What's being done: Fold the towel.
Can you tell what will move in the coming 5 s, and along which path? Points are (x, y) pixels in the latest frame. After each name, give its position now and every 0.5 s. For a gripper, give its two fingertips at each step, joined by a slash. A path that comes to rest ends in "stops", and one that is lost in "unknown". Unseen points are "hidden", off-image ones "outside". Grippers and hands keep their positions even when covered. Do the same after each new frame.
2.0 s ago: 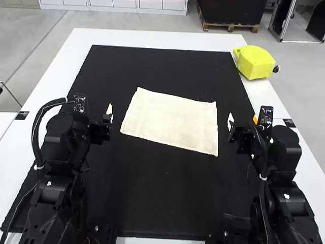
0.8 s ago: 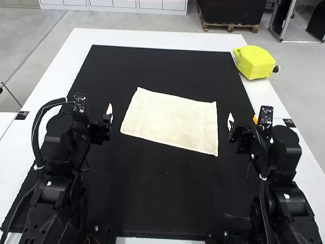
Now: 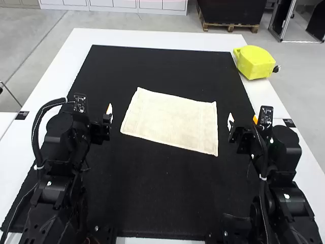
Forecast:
robot's left gripper: (84, 104)/(109, 106) (84, 104)/(109, 106) (84, 104)/(109, 106) (84, 104)/(109, 106) (84, 103)/(109, 106) (60, 72)/(92, 73) (67, 19)/(95, 21) (85, 79)/(108, 80) (112, 91)/(131, 94) (119, 93)/(136, 97) (122, 96)/(138, 100)
robot's right gripper: (232, 114)/(256, 114) (232, 114)/(256, 114) (232, 114)/(256, 114) (232, 114)/(256, 114) (232, 115)/(256, 113) (247, 84)/(278, 79) (246, 45)/(273, 42) (240, 92)/(262, 91) (226, 104)/(245, 107) (214, 105)/(232, 107) (210, 104)/(226, 107)

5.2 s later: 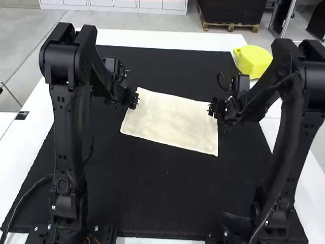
cream towel: (173, 120) (173, 120) (173, 120) (173, 120) (173, 120) (173, 120) (172, 118) (171, 116) (169, 118) (169, 121) (169, 126)
robot's left gripper: (123, 95)/(139, 99) (126, 94)/(141, 97) (128, 90)/(142, 93) (128, 95)/(142, 98) (136, 97)/(136, 97) (136, 96)/(136, 96) (136, 93)/(136, 93) (131, 86)/(131, 86) (126, 86)/(126, 86) (125, 93)/(125, 93) (123, 103)/(123, 103)
robot's right gripper: (209, 107)/(225, 111) (207, 104)/(223, 108) (206, 104)/(221, 107) (206, 103)/(221, 106) (214, 106)/(214, 106) (217, 109)/(217, 109) (220, 100)/(220, 100) (219, 99)/(219, 99) (218, 100)/(218, 100) (219, 107)/(219, 107) (220, 118)/(220, 118)

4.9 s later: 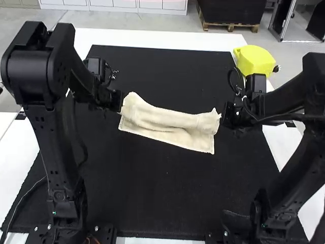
cream towel: (169, 126) (168, 129) (167, 130) (167, 133) (166, 133) (166, 133) (167, 133) (170, 133) (167, 131) (160, 129) (153, 127)
robot's left gripper: (123, 102)/(123, 102) (122, 110)/(122, 110) (118, 112)/(120, 112) (104, 113)/(123, 117) (92, 106)/(112, 106) (91, 101)/(111, 101) (90, 98)/(111, 99) (87, 97)/(108, 97) (87, 98)/(107, 98) (85, 98)/(106, 98) (77, 105)/(98, 103)
robot's right gripper: (220, 115)/(220, 115) (219, 125)/(219, 125) (217, 131)/(217, 131) (211, 137)/(228, 139) (208, 128)/(225, 130) (203, 132)/(218, 133) (203, 136)/(215, 137) (211, 139)/(211, 139) (206, 123)/(206, 123) (175, 111)/(175, 111) (154, 116)/(154, 116)

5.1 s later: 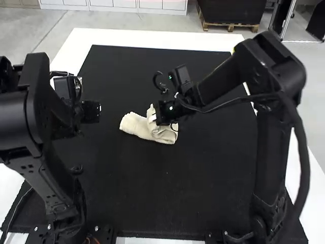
cream towel: (152, 127) (148, 125) (147, 127) stops
robot's left gripper: (76, 106)/(98, 104) (76, 109)/(98, 107) (77, 113)/(98, 111) (77, 112)/(98, 110) (76, 110)/(98, 109) (76, 107)/(97, 106) (75, 106)/(97, 104) (75, 106)/(97, 104) (75, 106)/(97, 104) (75, 107)/(97, 105) (70, 67)/(94, 65)
robot's right gripper: (150, 117)/(150, 117) (140, 112)/(140, 112) (130, 109)/(137, 108) (130, 86)/(131, 86) (141, 108)/(141, 108) (141, 119)/(141, 119) (140, 125)/(140, 125) (135, 113)/(135, 113) (131, 113)/(131, 113) (128, 122)/(128, 122) (134, 52)/(134, 53)

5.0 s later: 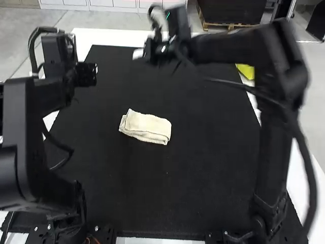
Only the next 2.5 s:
robot's left gripper: (70, 67)/(94, 65) (79, 22)/(106, 21) outside (36, 17)/(78, 23) (52, 90)/(83, 88) (59, 116)/(84, 103)
robot's right gripper: (134, 52)/(134, 53) outside outside (283, 32)/outside (249, 102)/(276, 104) (245, 112)/(271, 117)

